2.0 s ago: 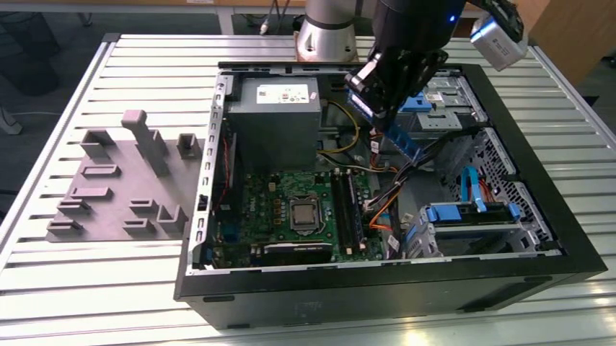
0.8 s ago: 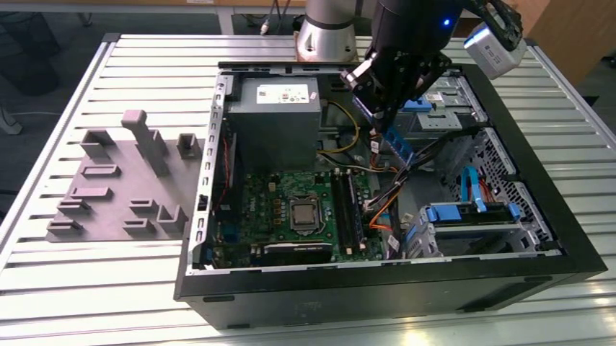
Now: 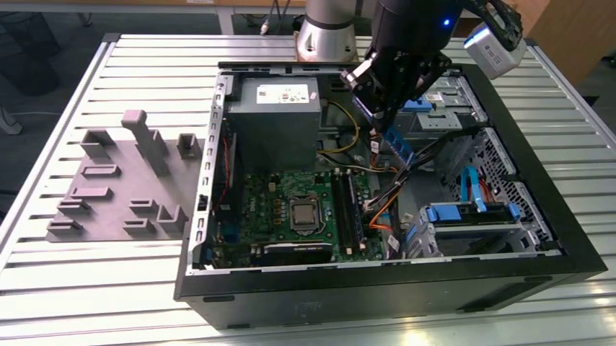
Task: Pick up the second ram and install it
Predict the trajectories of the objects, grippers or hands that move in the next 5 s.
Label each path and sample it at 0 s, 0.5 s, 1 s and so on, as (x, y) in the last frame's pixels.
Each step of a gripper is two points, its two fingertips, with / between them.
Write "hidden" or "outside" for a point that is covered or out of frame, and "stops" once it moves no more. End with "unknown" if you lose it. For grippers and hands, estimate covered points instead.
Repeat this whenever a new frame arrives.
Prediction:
blue RAM stick: (383, 131) (383, 132) (382, 132) (380, 134) (376, 135) (374, 136) (371, 137) stops
gripper: (380, 128)/(377, 129) (380, 128)/(377, 129) (379, 129)/(377, 129) (379, 130)/(376, 130) (373, 131)/(371, 131) (371, 132)/(368, 133) (369, 133)/(366, 134) (365, 134)/(362, 134) stops

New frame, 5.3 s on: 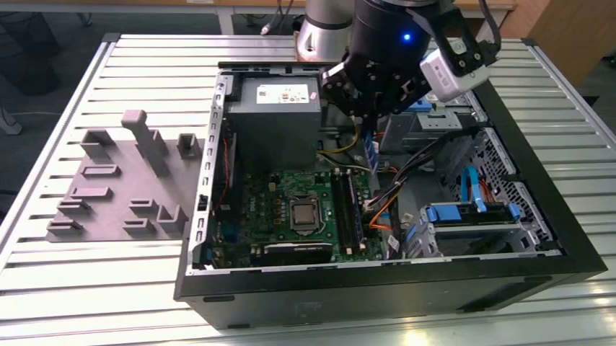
blue RAM stick: (367, 140) (366, 145) (364, 149) (363, 153) (362, 158) (361, 163) (359, 168) (357, 173) (355, 178) (354, 182) (353, 187)
gripper: (363, 135)/(360, 135) (362, 139)/(359, 139) (360, 144)/(357, 144) (360, 147)/(357, 147) (359, 150)/(356, 150) (357, 154)/(354, 154) (355, 159)/(353, 159) (354, 164)/(351, 164) (352, 169)/(350, 169) (350, 173)/(348, 173) (349, 177)/(347, 177)

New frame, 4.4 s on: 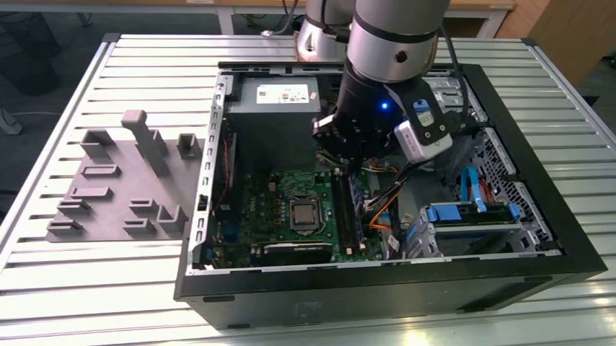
blue RAM stick: (354, 182) (353, 186) (352, 190) (350, 193) (350, 195) (349, 197) (349, 200) stops
gripper: (351, 172)/(348, 172) (350, 176)/(347, 176) (349, 180)/(346, 180) (348, 183)/(345, 183) (347, 185)/(344, 185) (346, 187)/(344, 187) (345, 190)/(343, 190) stops

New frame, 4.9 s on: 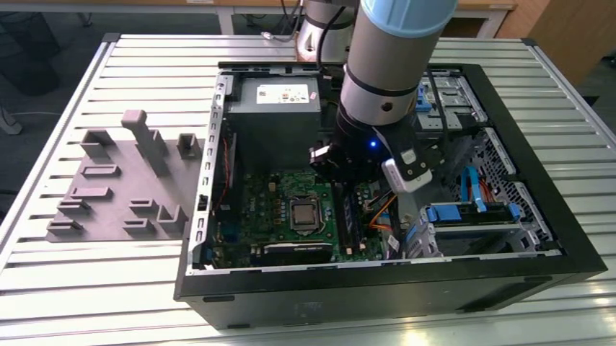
gripper: (344, 193)/(342, 193) (344, 195)/(342, 195) (344, 198)/(342, 198) (343, 199)/(340, 199) (342, 200)/(340, 200) stops

